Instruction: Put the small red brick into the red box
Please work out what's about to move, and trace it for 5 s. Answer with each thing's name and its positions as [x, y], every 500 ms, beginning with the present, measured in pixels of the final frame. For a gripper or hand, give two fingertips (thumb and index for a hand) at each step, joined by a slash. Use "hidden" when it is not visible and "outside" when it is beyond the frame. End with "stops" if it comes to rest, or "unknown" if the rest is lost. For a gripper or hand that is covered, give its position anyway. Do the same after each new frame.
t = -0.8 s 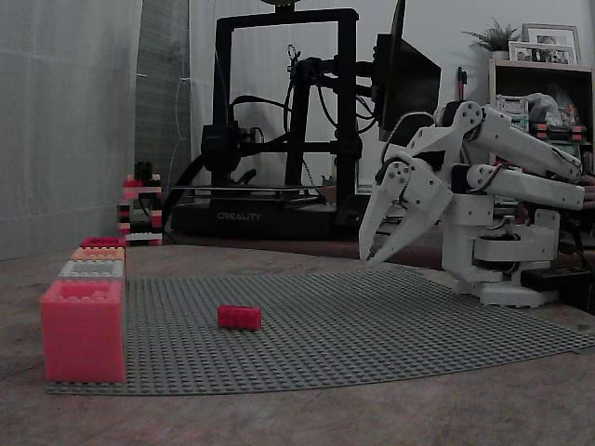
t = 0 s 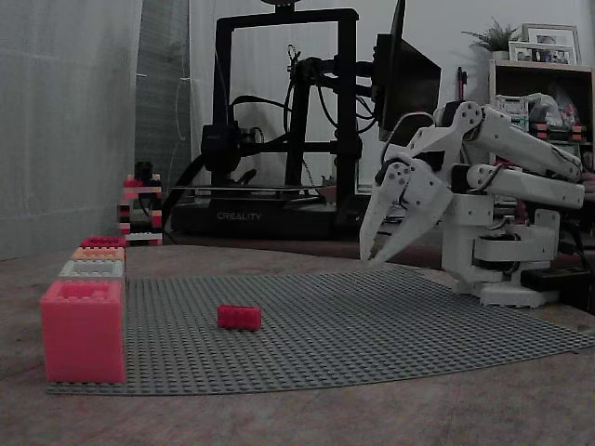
small red brick: [239, 318] [239, 318] [239, 318] [239, 318] [239, 318] [228, 304] [169, 239] [124, 214] hidden hidden hidden
human hand on the left: outside outside outside outside outside outside outside [438, 171]/[434, 181] [435, 170]/[432, 181] [475, 165]/[469, 172] [516, 176]/[507, 184]
human hand on the right: [586, 177]/[580, 183] [571, 154]/[564, 158] [558, 135]/[549, 139] [554, 135]/[544, 140] [553, 135]/[543, 140] [550, 136]/[541, 142] [544, 139]/[534, 144] [538, 142]/[529, 147] [539, 142]/[529, 147] [561, 141]/[550, 147] [582, 158]/[573, 163]
gripper: [367, 264]/[367, 264] [308, 233]/[308, 233] [257, 275]/[246, 274] [259, 311]/[246, 312] [251, 324]/[238, 325] [243, 329]/[239, 329] [150, 212]/[144, 207] [121, 223]/[117, 218] [102, 229]/[95, 220] [131, 196]/[131, 196] [315, 253]/[315, 253]

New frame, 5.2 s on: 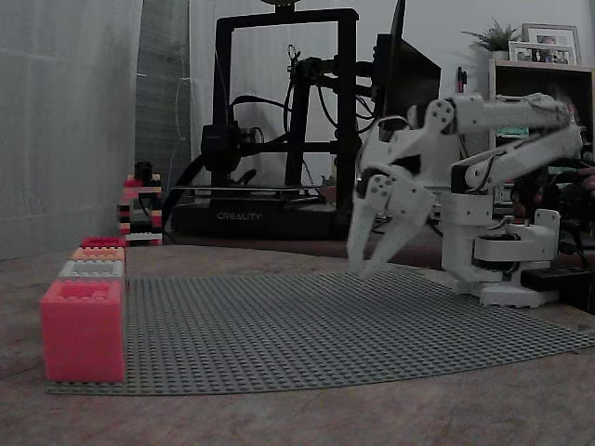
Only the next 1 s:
human hand on the right: [587, 169]/[579, 173] [589, 180]/[583, 185] [588, 179]/[581, 184]
gripper: [355, 274]/[355, 274] [366, 264]/[366, 264] [366, 263]/[366, 263]

